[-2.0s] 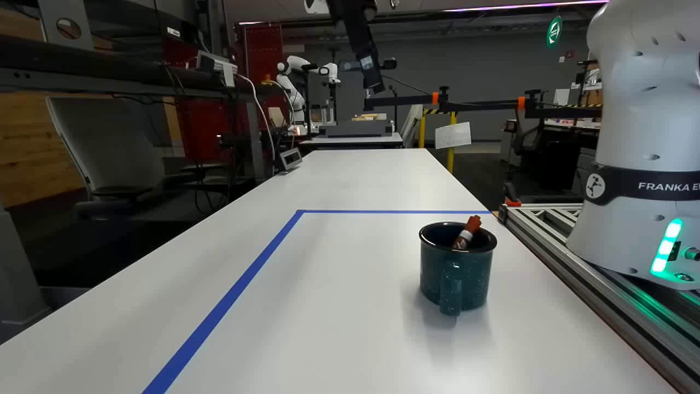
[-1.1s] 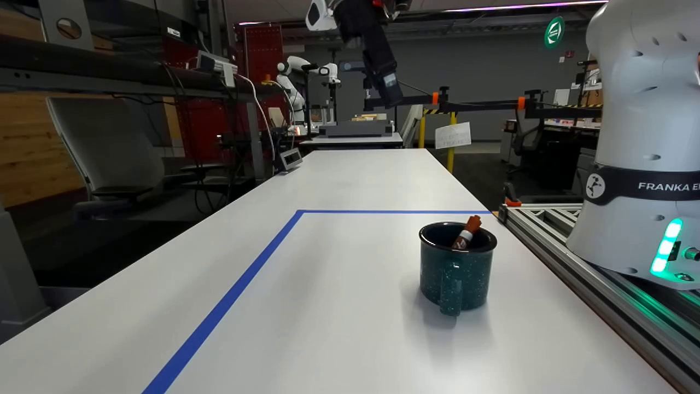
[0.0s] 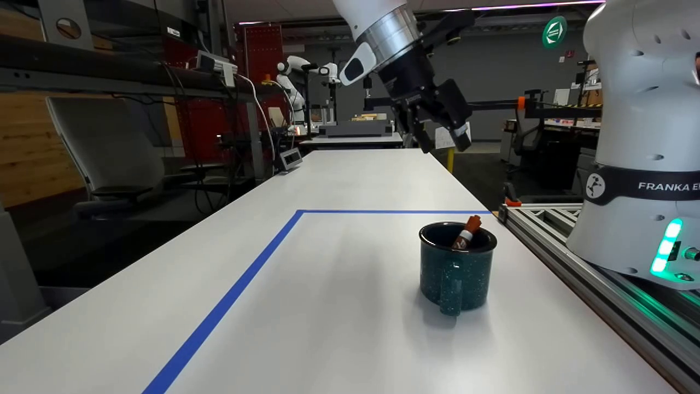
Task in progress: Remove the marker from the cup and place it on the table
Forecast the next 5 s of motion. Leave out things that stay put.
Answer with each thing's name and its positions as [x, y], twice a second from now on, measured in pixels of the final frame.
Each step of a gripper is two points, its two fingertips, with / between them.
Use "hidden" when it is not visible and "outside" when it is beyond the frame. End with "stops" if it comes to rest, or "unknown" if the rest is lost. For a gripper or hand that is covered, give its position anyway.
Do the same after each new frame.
gripper: [429, 151]/[462, 149] [434, 164]/[480, 157] [430, 177]/[481, 175] [431, 178]/[481, 179] [437, 181]/[488, 182] [431, 198]/[483, 200] [427, 213]/[481, 217] [431, 213]/[484, 225] [442, 216]/[485, 223] [455, 222]/[477, 224] [456, 224]/[481, 226]

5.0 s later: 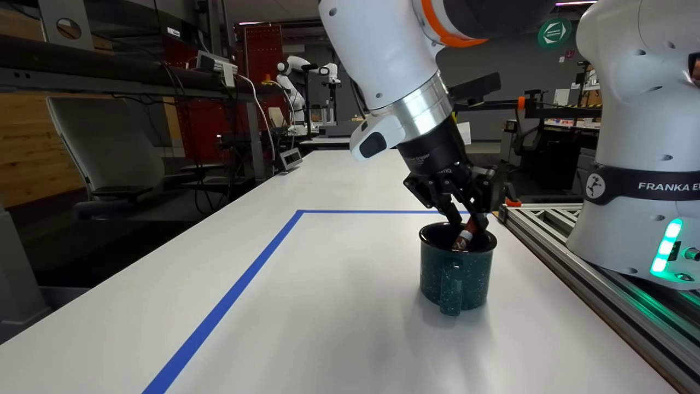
red-brown marker: [457, 248] [472, 238] [487, 228] [472, 184] [420, 168] [363, 188] [387, 232] [400, 242] [411, 251] stops
gripper: [456, 224]/[481, 226] [464, 226]/[475, 227] [486, 200]/[497, 199] [476, 159]/[487, 157] [423, 142]/[432, 141] [378, 175]/[384, 176] [400, 217]/[407, 219] [412, 230]/[419, 232] [420, 228]/[437, 233] [404, 205]/[439, 213] [399, 185]/[428, 192]

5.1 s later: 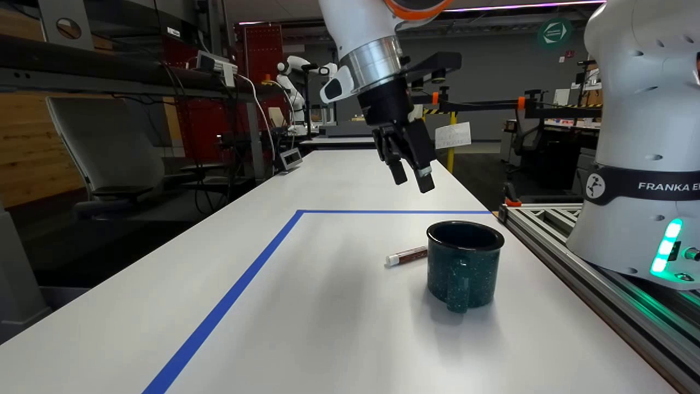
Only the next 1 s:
gripper: [402, 183]/[427, 190] [377, 171]/[388, 179] [345, 156]/[352, 170]

